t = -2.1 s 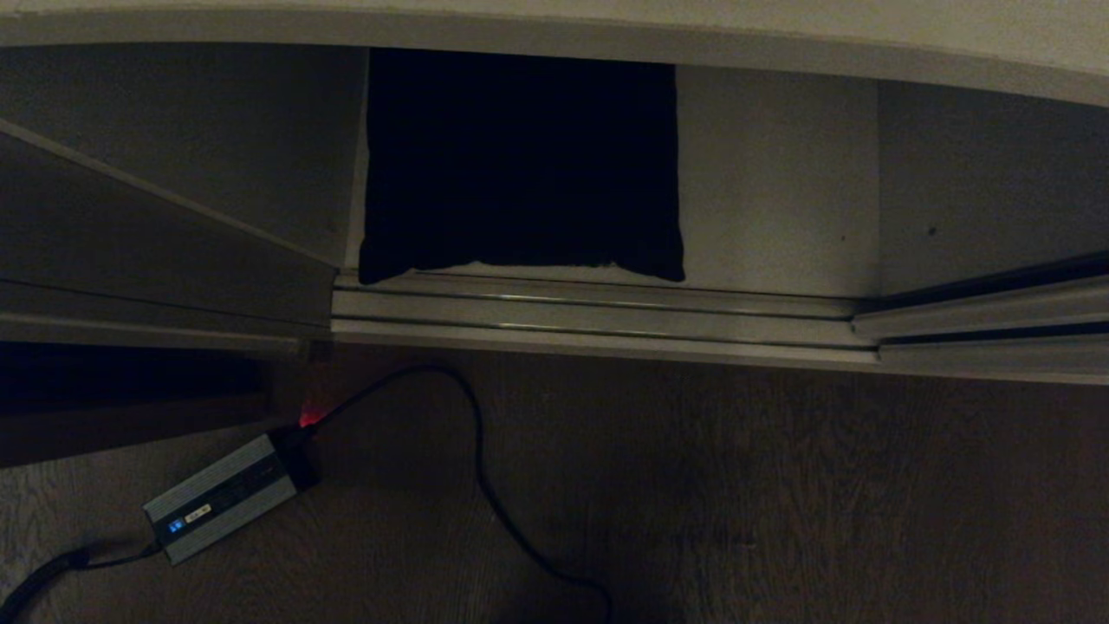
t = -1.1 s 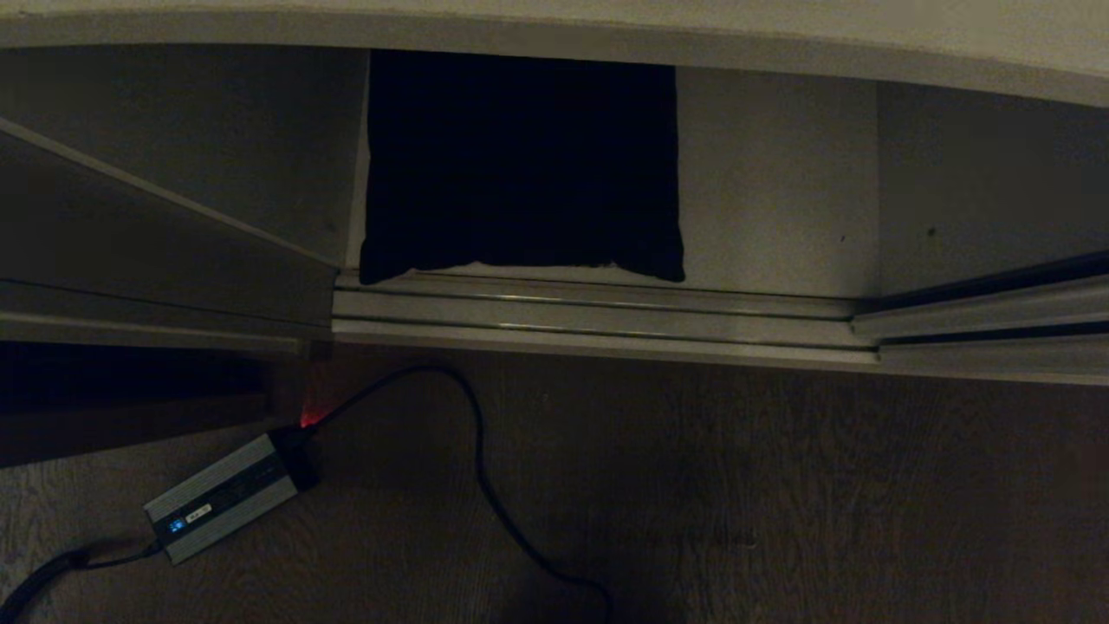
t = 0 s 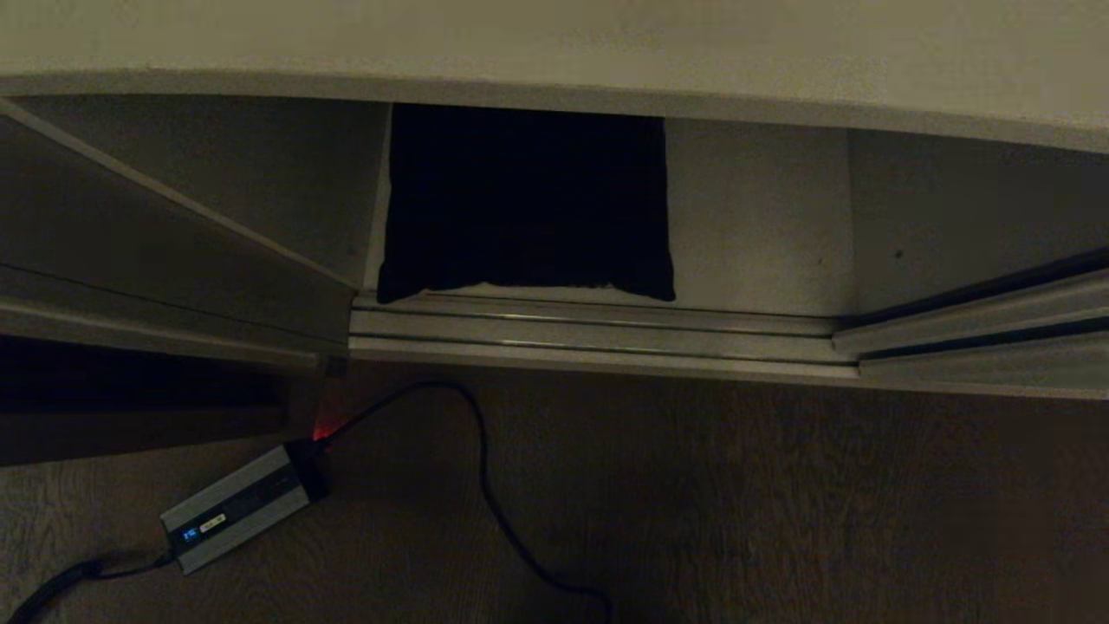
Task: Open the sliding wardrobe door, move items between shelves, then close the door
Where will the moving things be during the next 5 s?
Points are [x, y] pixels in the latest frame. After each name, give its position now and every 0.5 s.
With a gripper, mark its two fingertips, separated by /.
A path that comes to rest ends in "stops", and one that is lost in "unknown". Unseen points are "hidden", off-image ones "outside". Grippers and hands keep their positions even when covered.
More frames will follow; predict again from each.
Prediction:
frosted sliding wardrobe door: [1014, 367] [1012, 377] [1012, 385] [1010, 390] [1007, 388] stops

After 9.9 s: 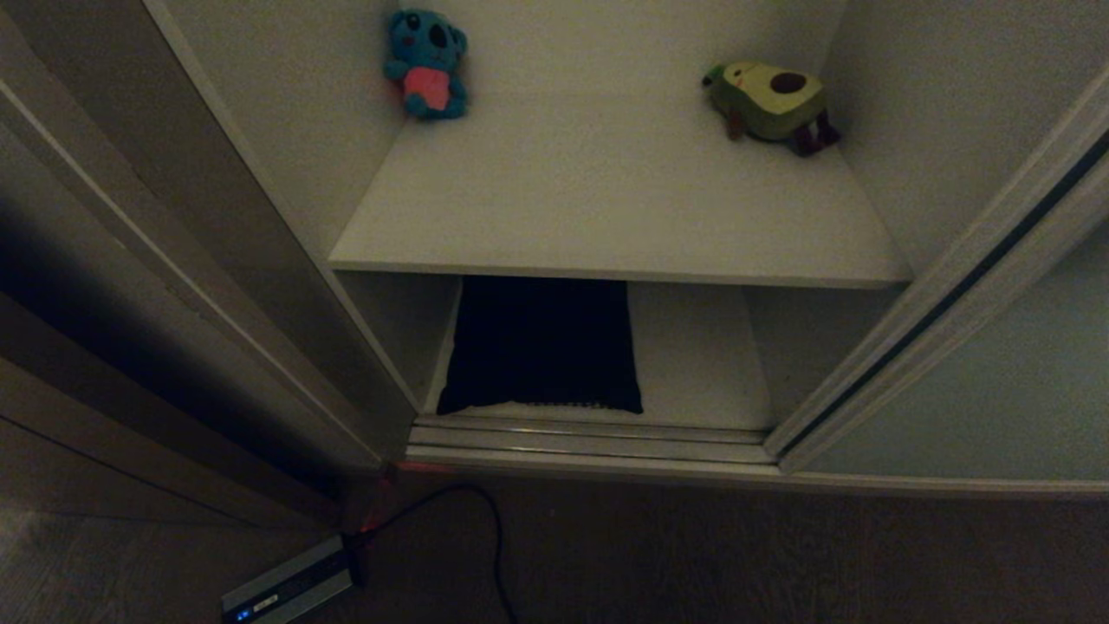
frosted sliding wardrobe door: [1000, 373] [988, 352] [967, 316] [944, 280] [926, 268] [918, 265] [918, 265] [918, 265] [918, 265] [917, 264] [905, 258]
right gripper: outside [1021, 198]/[1017, 208] [1048, 257]/[1044, 268] [1077, 320]/[1072, 332] [1080, 360]/[1075, 372] [1051, 320]/[1046, 334] [970, 198]/[965, 212] [875, 153]/[871, 166] [821, 159]/[818, 171] [807, 164]/[803, 174] [775, 161]/[771, 171]

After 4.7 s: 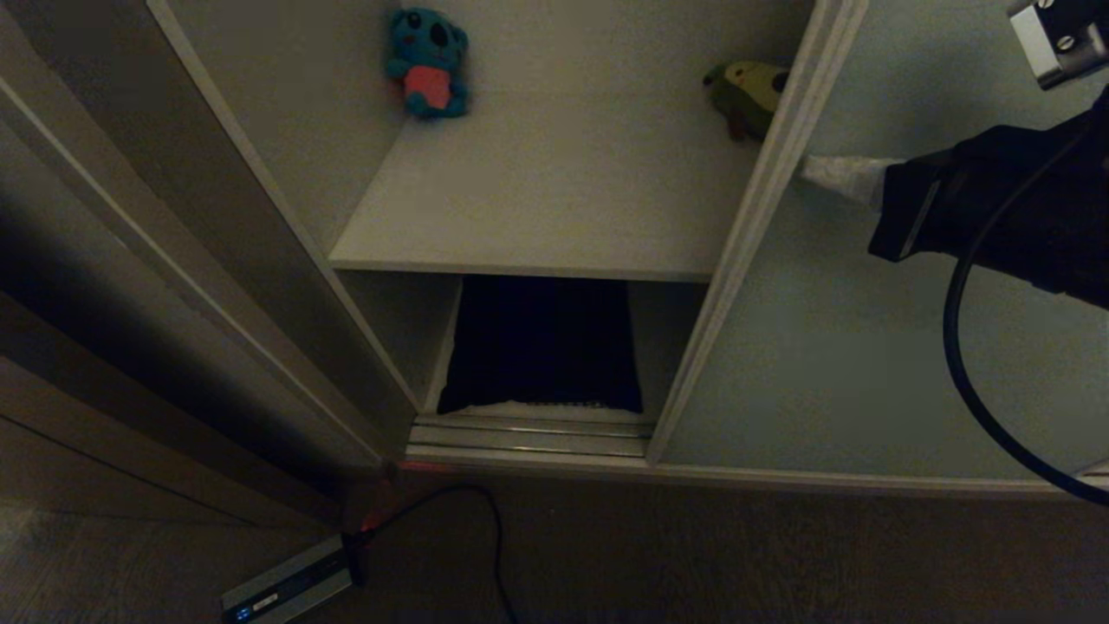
frosted sliding wardrobe door: [915, 263] [896, 253] [863, 242] [828, 235] [802, 230] [786, 226] [780, 224] stops
right gripper: [804, 163]/[801, 173] [749, 159]/[746, 169] [714, 158]/[712, 170] [843, 261]/[843, 273] outside outside outside outside outside outside outside

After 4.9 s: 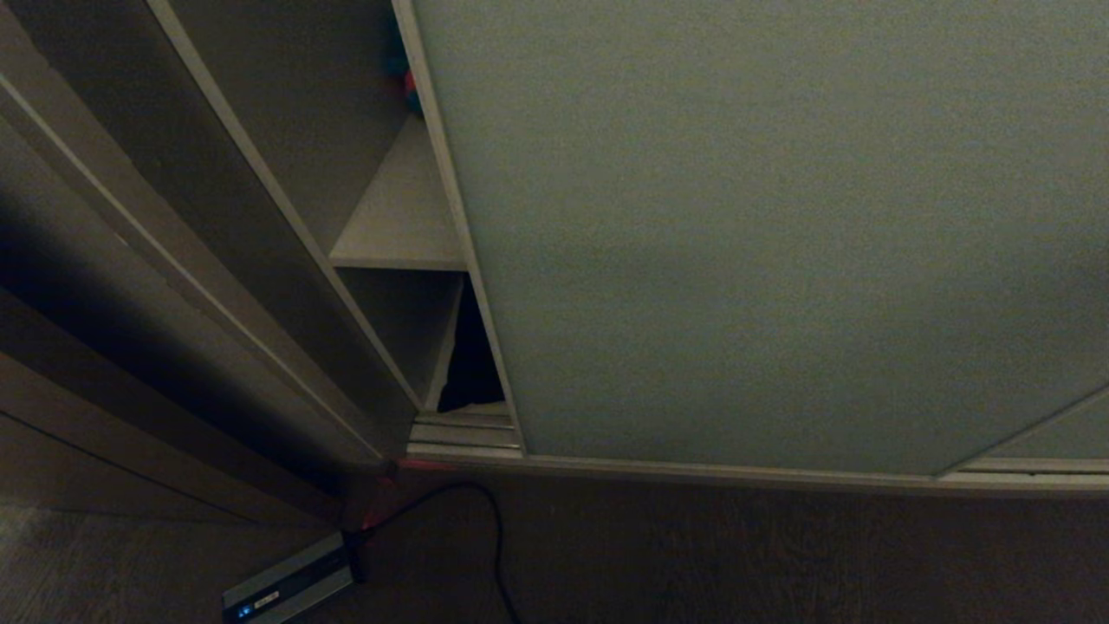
frosted sliding wardrobe door: [778, 224] [774, 223] [763, 221] [734, 219] [707, 213] [692, 212] stops

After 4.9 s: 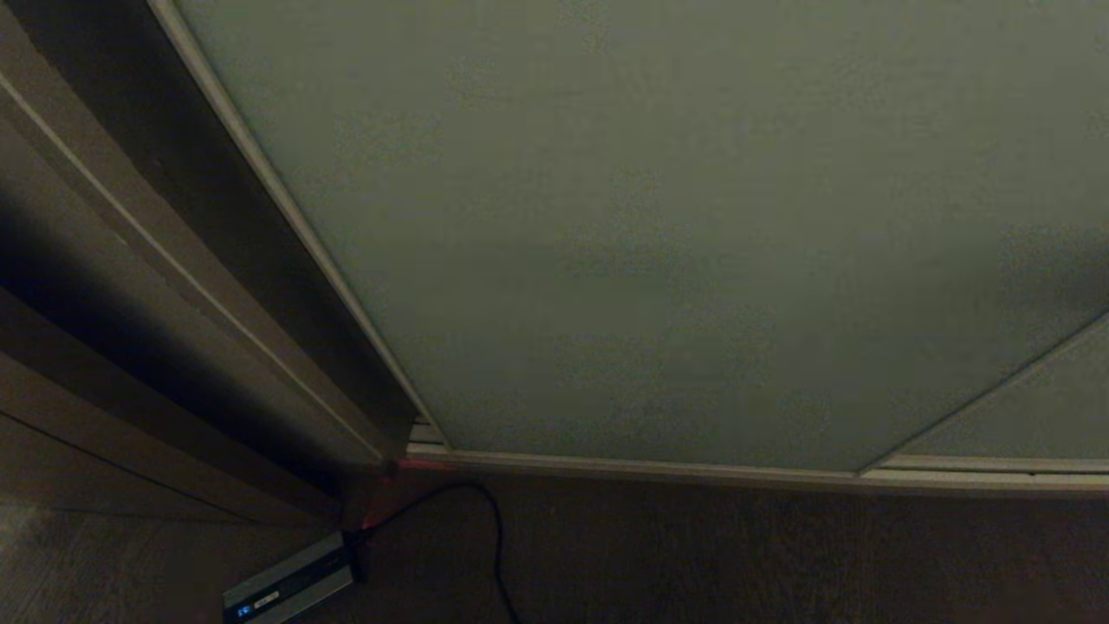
frosted sliding wardrobe door: [688, 211] [687, 211] [687, 211] [680, 210] [660, 207] [644, 204] stops

